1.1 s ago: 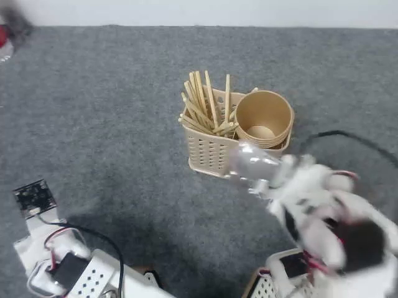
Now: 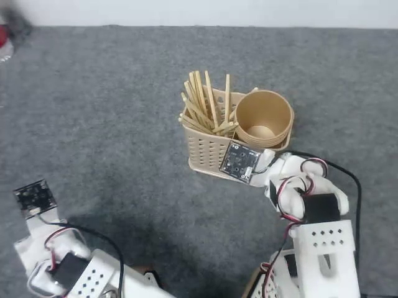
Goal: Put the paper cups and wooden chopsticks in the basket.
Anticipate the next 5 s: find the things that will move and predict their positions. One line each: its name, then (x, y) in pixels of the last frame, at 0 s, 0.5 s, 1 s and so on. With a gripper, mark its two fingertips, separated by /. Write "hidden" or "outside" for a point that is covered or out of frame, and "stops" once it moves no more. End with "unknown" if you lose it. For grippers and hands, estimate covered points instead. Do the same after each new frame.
left gripper: (55, 233)/(49, 238) (55, 233)/(49, 238) (55, 233)/(49, 238) (59, 224)/(53, 228) (94, 181)/(86, 184) (122, 168)/(114, 172) (136, 186)/(129, 190) (143, 190)/(136, 194) (145, 189)/(137, 194) (140, 191)/(133, 194) (135, 192)/(129, 194)
right gripper: (269, 183)/(274, 178) (269, 176)/(274, 172) (268, 171)/(273, 167) (270, 172)/(275, 167) (280, 177)/(286, 173) (281, 186)/(289, 184) (275, 198)/(284, 197) (280, 198)/(288, 199) (280, 206)/(288, 206) stops

